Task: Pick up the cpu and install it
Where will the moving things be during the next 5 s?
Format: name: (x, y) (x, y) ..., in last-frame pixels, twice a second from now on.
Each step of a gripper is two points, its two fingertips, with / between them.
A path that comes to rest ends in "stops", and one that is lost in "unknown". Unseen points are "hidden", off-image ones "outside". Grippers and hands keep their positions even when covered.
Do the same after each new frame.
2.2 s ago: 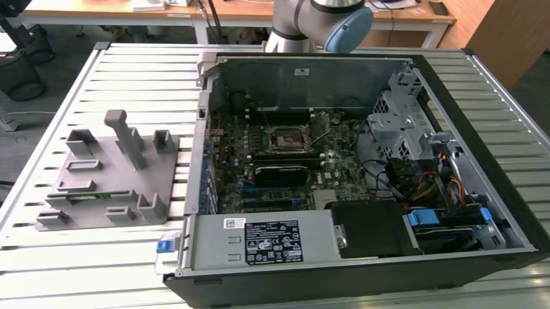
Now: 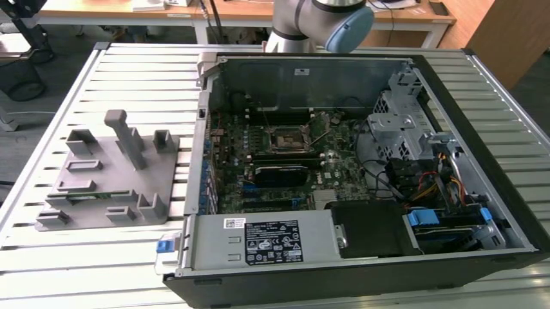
silver square CPU: (11, 45) (14, 46) (17, 46) (19, 47) (22, 47) (25, 47) (29, 48) (32, 48) (35, 48) (38, 48) (41, 49)
gripper: (44, 54)/(3, 54) (46, 54)/(6, 54) (49, 54)/(9, 54) (52, 54)/(11, 55) (55, 54)/(15, 55) (58, 54)/(17, 55) (60, 55)/(20, 55) (63, 55)/(23, 55) (67, 55)/(27, 55) (69, 55)/(30, 55) (72, 55)/(32, 55)

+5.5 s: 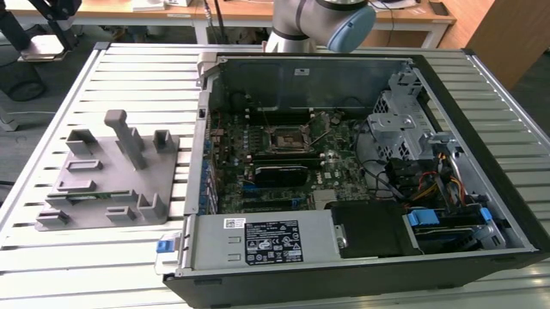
silver square CPU: (43, 49) (45, 49) (48, 49) (50, 49) (53, 49) (57, 49) (60, 49) (64, 49) (68, 49) (72, 49) (75, 50)
gripper: (74, 55)/(35, 55) (76, 55)/(37, 56) (78, 56)/(39, 56) (81, 56)/(41, 56) (84, 56)/(44, 56) (87, 56)/(48, 56) (91, 56)/(52, 57) (95, 56)/(56, 57) (98, 56)/(59, 57) (101, 57)/(62, 57) (104, 57)/(65, 57)

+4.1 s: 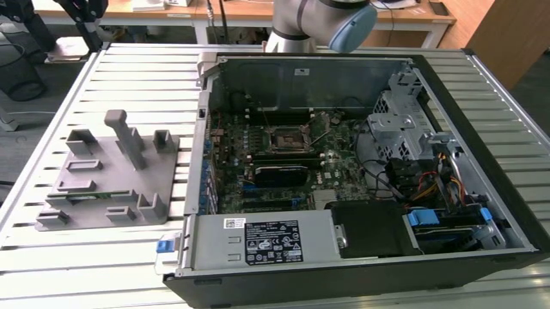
silver square CPU: (69, 49) (72, 50) (76, 50) (79, 50) (83, 50) (87, 50) (91, 51) (94, 51) (98, 51) (101, 52) (106, 52)
gripper: (99, 57)/(60, 57) (102, 57)/(63, 57) (105, 57)/(66, 57) (108, 57)/(70, 57) (112, 57)/(73, 57) (116, 57)/(77, 57) (119, 57)/(81, 57) (123, 57)/(84, 57) (124, 57)/(86, 58) (128, 58)/(91, 58) (132, 58)/(94, 58)

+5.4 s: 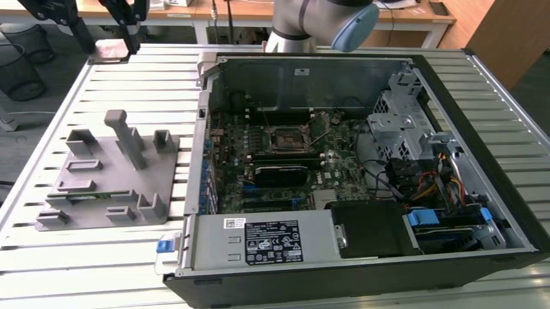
silver square CPU: (110, 52) (115, 52) (121, 53) (125, 54) (130, 54) (134, 55) (139, 55) (143, 56) (148, 56) (153, 57) (157, 57)
gripper: (136, 58)/(98, 59) (140, 59)/(103, 59) (146, 59)/(109, 60) (151, 60)/(114, 60) (155, 60)/(118, 61) (159, 61)/(122, 61) (164, 61)/(127, 62) (168, 62)/(132, 62) (172, 62)/(136, 62) (177, 62)/(141, 63) (181, 63)/(145, 63)

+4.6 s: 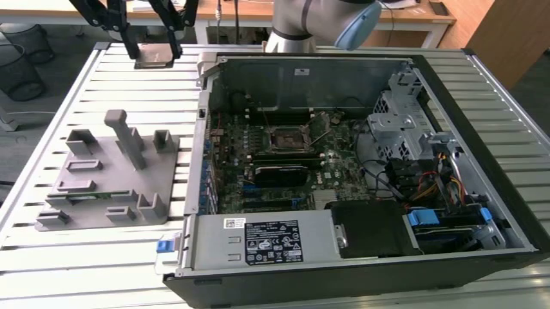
silver square CPU: (155, 57) (158, 57) (161, 57) (165, 58) (170, 58) (175, 58) (180, 58) (185, 58) (193, 58) (201, 58) (208, 58)
gripper: (178, 62)/(142, 63) (181, 63)/(145, 63) (184, 63)/(148, 63) (188, 63)/(153, 64) (193, 64)/(157, 64) (198, 64)/(163, 64) (203, 64)/(168, 64) (209, 64)/(174, 64) (214, 64)/(179, 65) (222, 65)/(187, 65) (229, 65)/(195, 65)

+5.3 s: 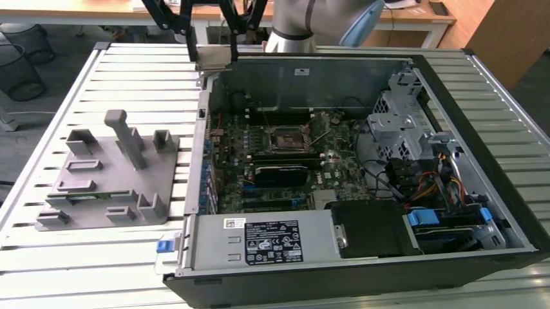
silver square CPU: (213, 58) (219, 57) (226, 56) (232, 55) (238, 53) (243, 53) (249, 53) (258, 55) (266, 56) (275, 57) (279, 58)
gripper: (233, 64)/(199, 65) (238, 64)/(204, 64) (243, 63)/(210, 63) (250, 61)/(217, 62) (256, 58)/(223, 59) (260, 57)/(229, 58) (265, 58)/(233, 59) (274, 60)/(243, 61) (282, 61)/(252, 62) (289, 62)/(259, 62) (297, 63)/(268, 63)

